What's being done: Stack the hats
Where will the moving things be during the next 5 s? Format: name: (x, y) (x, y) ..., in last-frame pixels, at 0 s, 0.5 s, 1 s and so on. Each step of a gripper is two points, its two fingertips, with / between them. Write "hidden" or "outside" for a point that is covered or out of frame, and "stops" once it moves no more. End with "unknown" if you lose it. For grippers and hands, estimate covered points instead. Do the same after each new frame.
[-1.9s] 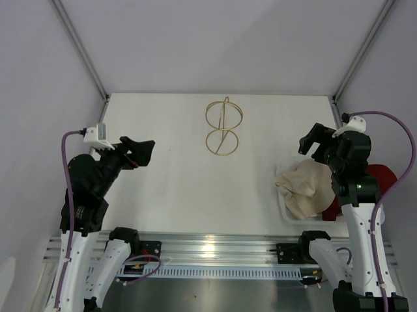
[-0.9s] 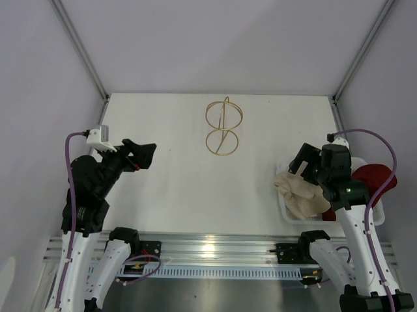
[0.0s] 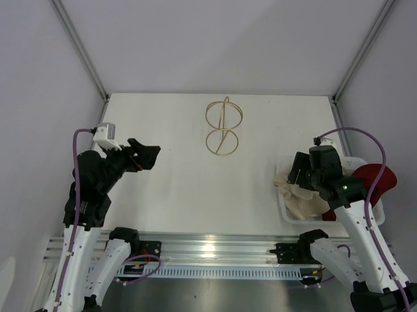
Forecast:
beige bucket hat: (306, 189) (302, 187) (260, 109) (223, 95) (220, 109) (221, 114) (225, 113) (226, 112) (222, 121) (221, 126) (223, 128)
robot's left gripper: (138, 147)/(159, 146) (139, 147)/(159, 147) (139, 147)/(159, 146) (140, 148)/(160, 146) (141, 145)/(161, 141) (171, 121)/(184, 112) (192, 110)/(201, 103) (202, 104)/(202, 104) (199, 119)/(199, 119) (202, 134)/(202, 134) (204, 139)/(204, 139)
robot's right gripper: (289, 176)/(307, 181) (296, 170)/(296, 170) (268, 102)/(268, 102) (231, 78)/(231, 78) (238, 87)/(238, 87) (245, 102)/(246, 102) (248, 105)/(249, 106) (247, 105)/(248, 105) (243, 105)/(258, 112) (254, 114)/(268, 123) (253, 112)/(271, 118)

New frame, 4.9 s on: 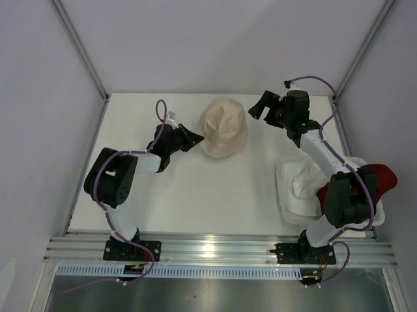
white bucket hat: (309, 189) (309, 189) (309, 189) (309, 189) (300, 162) (272, 134) (242, 113) (235, 112) (230, 117) (225, 121) (221, 122)
robot's left gripper: (203, 138)/(203, 138) (200, 145)/(205, 141) (173, 130)/(188, 125) (163, 132)/(180, 128) (168, 135)/(185, 131) (182, 128)/(197, 128) (213, 104)/(226, 105) (219, 101)/(225, 100) (208, 99)/(208, 99) (207, 121)/(207, 121) (201, 122)/(201, 122)
robot's right gripper: (251, 111)/(268, 117) (293, 122)/(316, 133) (297, 164)/(317, 175) (305, 169)/(312, 173) (308, 159)/(308, 159) (288, 115)/(288, 115) (250, 94)/(250, 94) (238, 94)/(238, 94) (227, 94)/(234, 92) (242, 97)/(263, 96) (254, 108)/(272, 113)

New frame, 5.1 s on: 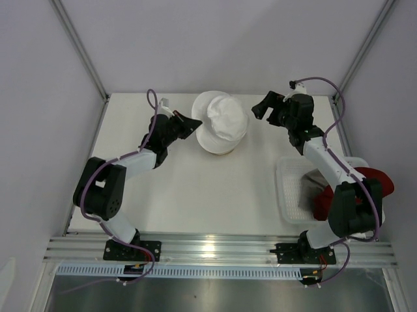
white bucket hat: (220, 122) (221, 120) (220, 121) (220, 121) (218, 122) (218, 112) (220, 115) (220, 122) (221, 121) (221, 115) (218, 116)
robot's left gripper: (200, 122)/(200, 122) (201, 121)/(201, 121) (200, 125)/(200, 125) (200, 126)/(200, 126) (199, 127)/(199, 127) (199, 116)/(199, 116) (199, 115)/(199, 115) (199, 124)/(199, 124) (195, 128)/(198, 125) (177, 104)/(184, 98) (185, 109)/(191, 103)
robot's right gripper: (253, 109)/(270, 114) (247, 110)/(258, 116) (243, 115)/(250, 120) (242, 115)/(247, 120) (243, 119)/(243, 119) (247, 112)/(247, 112) (250, 117)/(250, 117) (251, 124)/(251, 124) (250, 119)/(250, 119) (248, 99)/(248, 99) (243, 108)/(243, 108)

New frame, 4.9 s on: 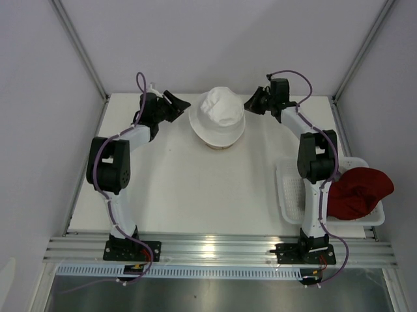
dark red bucket hat: (354, 194) (354, 194) (354, 194) (354, 194) (354, 194) (354, 194) (354, 194) (354, 194) (350, 193) (337, 174) (300, 126)
robot's left gripper: (184, 110)/(189, 104) (192, 102)/(196, 97) (196, 103)/(196, 103) (198, 117)/(198, 117) (195, 120)/(196, 119) (166, 110)/(176, 102) (161, 115)/(173, 109) (164, 121)/(176, 115) (164, 121)/(176, 116) (165, 122)/(177, 117) (183, 119)/(195, 119)
robot's right gripper: (243, 107)/(243, 107) (243, 106)/(243, 106) (242, 106)/(242, 106) (242, 108)/(242, 108) (243, 105)/(253, 109) (298, 105)/(321, 116) (339, 154)/(357, 178) (335, 178)/(351, 201) (331, 176)/(344, 191) (333, 174)/(333, 174) (303, 120)/(303, 120)

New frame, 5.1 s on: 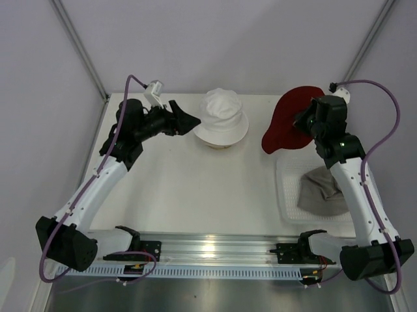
dark red bucket hat: (294, 120) (267, 103) (270, 110) (277, 117) (266, 118) (261, 106) (250, 92) (247, 102) (235, 98) (220, 88) (217, 92)
robot's left gripper: (188, 120)/(200, 120) (225, 126)/(237, 134) (249, 124)/(265, 129) (267, 122)/(273, 124) (264, 117)/(264, 117) (256, 93)/(256, 93) (237, 82)/(237, 82) (233, 87)/(233, 87) (218, 75)/(218, 75) (200, 62)/(200, 62) (197, 74)/(197, 74)
robot's right gripper: (297, 116)/(297, 116) (274, 99)/(274, 99) (275, 104)/(275, 104) (279, 112)/(279, 112) (283, 105)/(304, 115) (300, 117)/(320, 128) (276, 106)/(292, 101) (266, 113)/(277, 100) (268, 100)/(268, 100) (252, 98)/(252, 98) (248, 95)/(248, 95)

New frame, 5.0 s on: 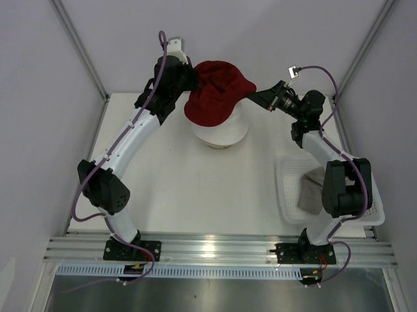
dark red bucket hat: (217, 92) (221, 94) (223, 104) (223, 109) (222, 109) (222, 110) (220, 112) (220, 112) (222, 114) (222, 116) (220, 118)
robot's left gripper: (197, 74)/(197, 74) (202, 76)/(202, 76) (204, 84)/(204, 84) (201, 92)/(207, 92) (185, 99)/(201, 92) (174, 114)/(185, 103) (184, 117)/(191, 106) (191, 113)/(195, 107) (196, 112)/(196, 112) (195, 118)/(195, 118) (193, 124)/(193, 124)
robot's right gripper: (248, 95)/(248, 95) (251, 97)/(251, 97) (255, 109)/(255, 109) (255, 118)/(259, 121) (256, 101)/(261, 109) (248, 107)/(248, 109) (247, 114)/(247, 114) (247, 117)/(247, 117) (247, 120)/(247, 120) (247, 122)/(247, 122) (251, 115)/(257, 121)

